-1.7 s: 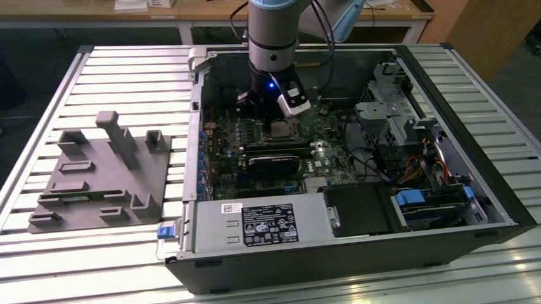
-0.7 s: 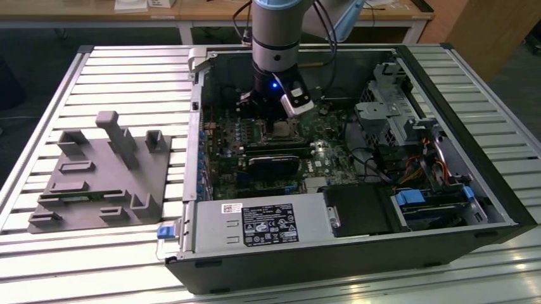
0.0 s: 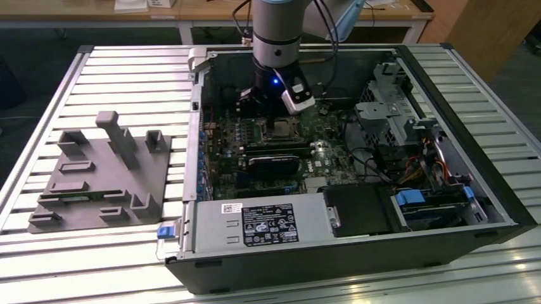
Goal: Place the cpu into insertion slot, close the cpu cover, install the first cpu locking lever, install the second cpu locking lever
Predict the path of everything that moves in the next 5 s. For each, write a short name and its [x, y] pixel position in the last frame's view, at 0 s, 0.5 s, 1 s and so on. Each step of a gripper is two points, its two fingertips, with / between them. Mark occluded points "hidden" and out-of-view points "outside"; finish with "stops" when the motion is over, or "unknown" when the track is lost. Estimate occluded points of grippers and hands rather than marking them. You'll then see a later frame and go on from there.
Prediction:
gripper: [271, 131]/[270, 131] [276, 131]/[276, 131] [279, 129]/[279, 129] [280, 126]/[279, 126] [280, 126]/[280, 126] [280, 126]/[280, 126] [280, 126]/[280, 126] [281, 125]/[280, 125] [281, 121]/[281, 121] stops

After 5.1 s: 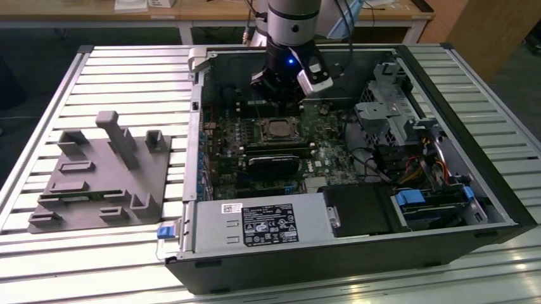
gripper: [281, 119]/[281, 119] [277, 119]/[277, 119] [273, 119]/[272, 119] [268, 120]/[267, 120] [263, 120]/[263, 120] [258, 120]/[258, 120] [254, 120]/[254, 120] [251, 116]/[250, 116] [248, 111]/[248, 111] [247, 106]/[247, 106] [247, 106]/[247, 106]

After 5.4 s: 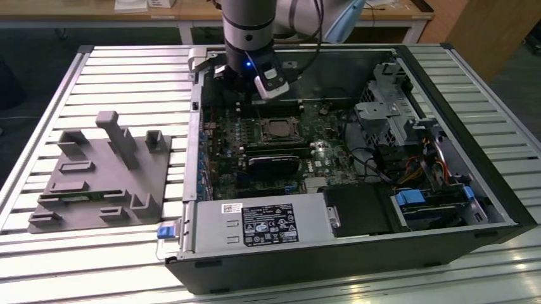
metal cpu locking lever: [256, 108] [258, 107] [260, 107] [266, 109] [275, 112] stops
gripper: [249, 106]/[249, 106] [253, 106]/[253, 106] [256, 106]/[256, 106] [259, 106]/[259, 106] [263, 106]/[263, 106] [268, 105]/[268, 105] [270, 105]/[270, 105] [270, 106]/[270, 106] [270, 107]/[270, 107] stops

